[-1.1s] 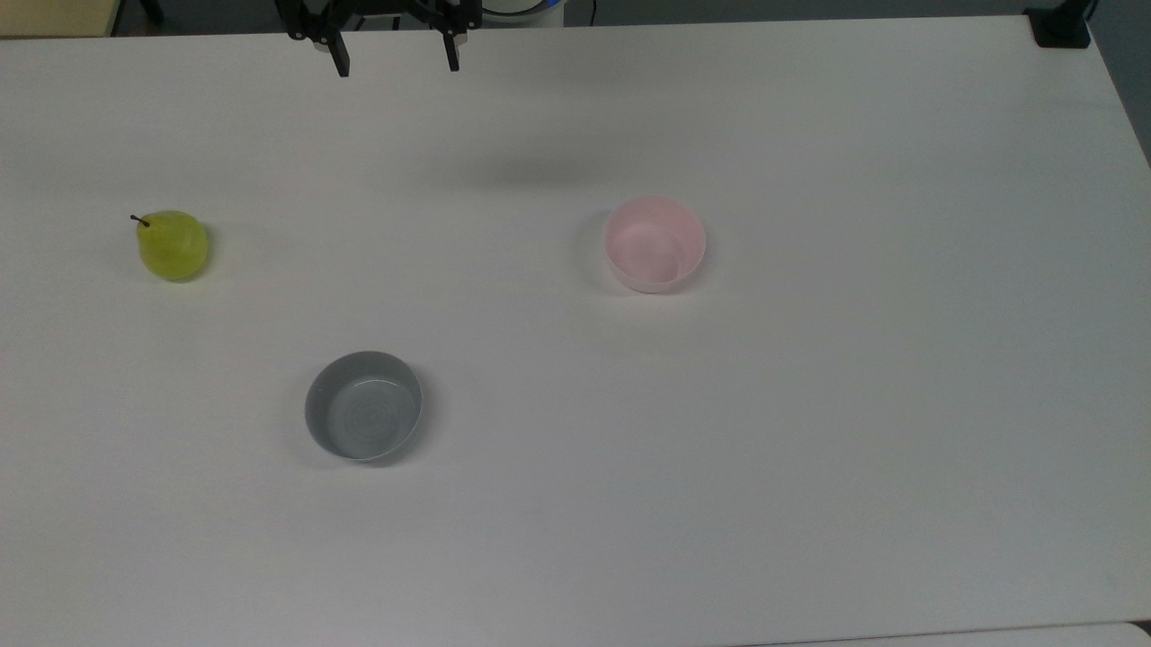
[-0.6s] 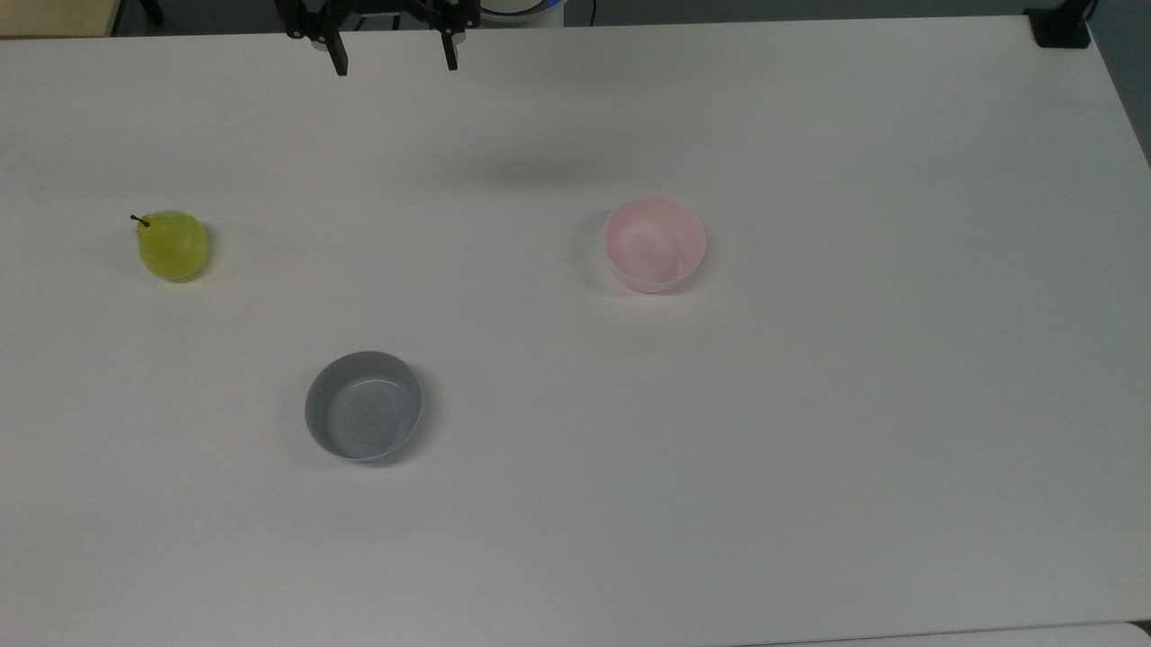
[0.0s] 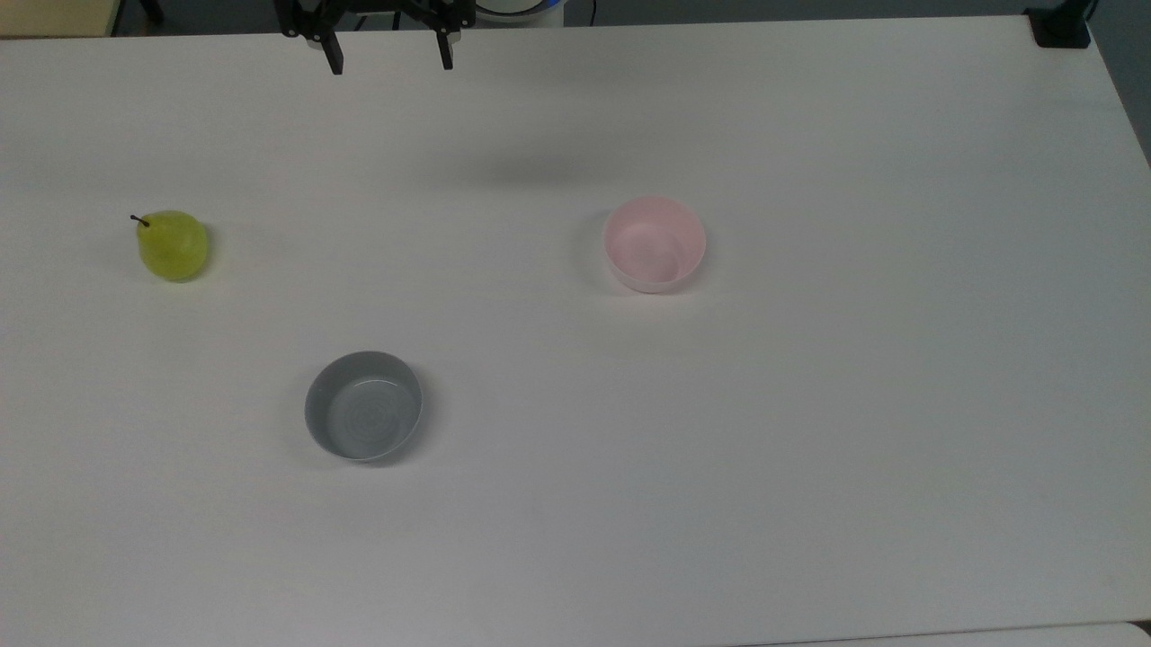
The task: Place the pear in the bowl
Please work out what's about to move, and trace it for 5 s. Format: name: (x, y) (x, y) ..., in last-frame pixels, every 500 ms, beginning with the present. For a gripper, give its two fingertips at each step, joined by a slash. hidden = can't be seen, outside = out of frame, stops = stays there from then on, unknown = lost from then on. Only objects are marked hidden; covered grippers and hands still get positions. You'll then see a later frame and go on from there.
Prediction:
green pear: (174, 246) (174, 246) (174, 246) (174, 246) (174, 246) (174, 246) (174, 246) (172, 246) (167, 238) (179, 190) (206, 109)
gripper: (341, 76)/(442, 74) (300, 75)/(403, 62) (200, 45)/(307, 34) (113, 106)/(214, 96) (91, 167)/(183, 166) (98, 210)/(183, 217) (110, 229)/(192, 236) (127, 242)/(200, 248) (136, 246)/(197, 251) (129, 191)/(196, 194) (164, 111)/(238, 108)

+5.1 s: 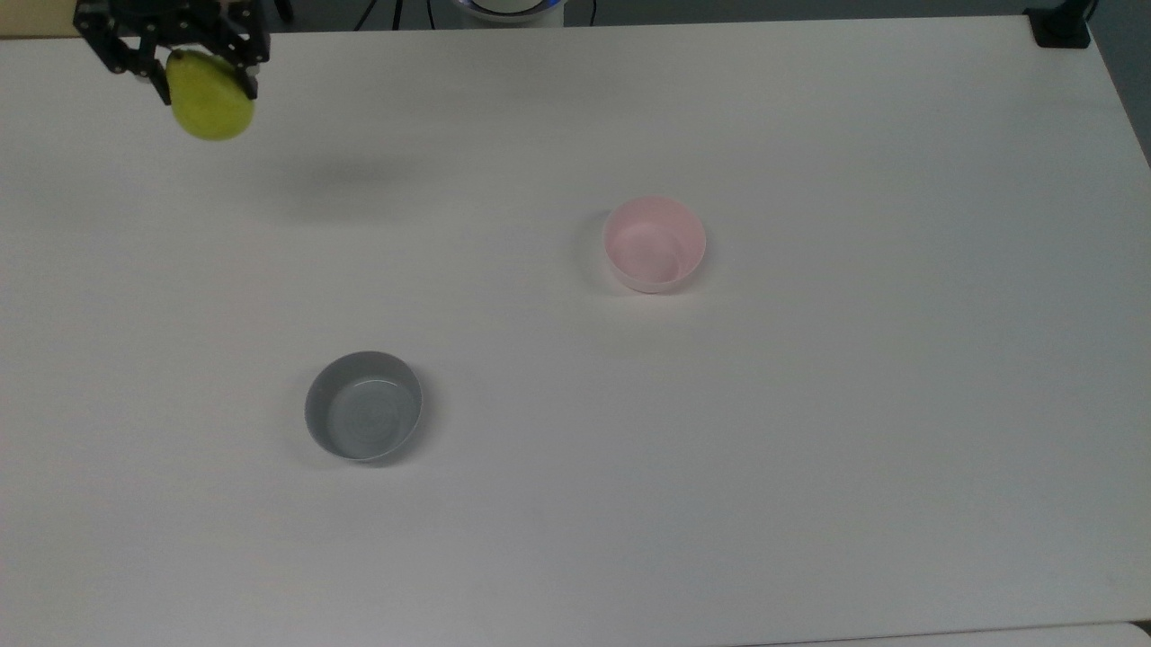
green pear: (210, 95) (309, 55) (481, 92) (576, 169) (641, 222) (654, 238) stops
gripper: (175, 101)/(250, 99) (276, 62)/(354, 62) (442, 104)/(518, 100) (545, 188)/(612, 180) (620, 246)/(680, 238) (627, 263)/(686, 255) (614, 257)/(692, 246) (583, 211)/(667, 205) (497, 143)/(590, 147) (396, 68)/(494, 76) (310, 40)/(412, 44)

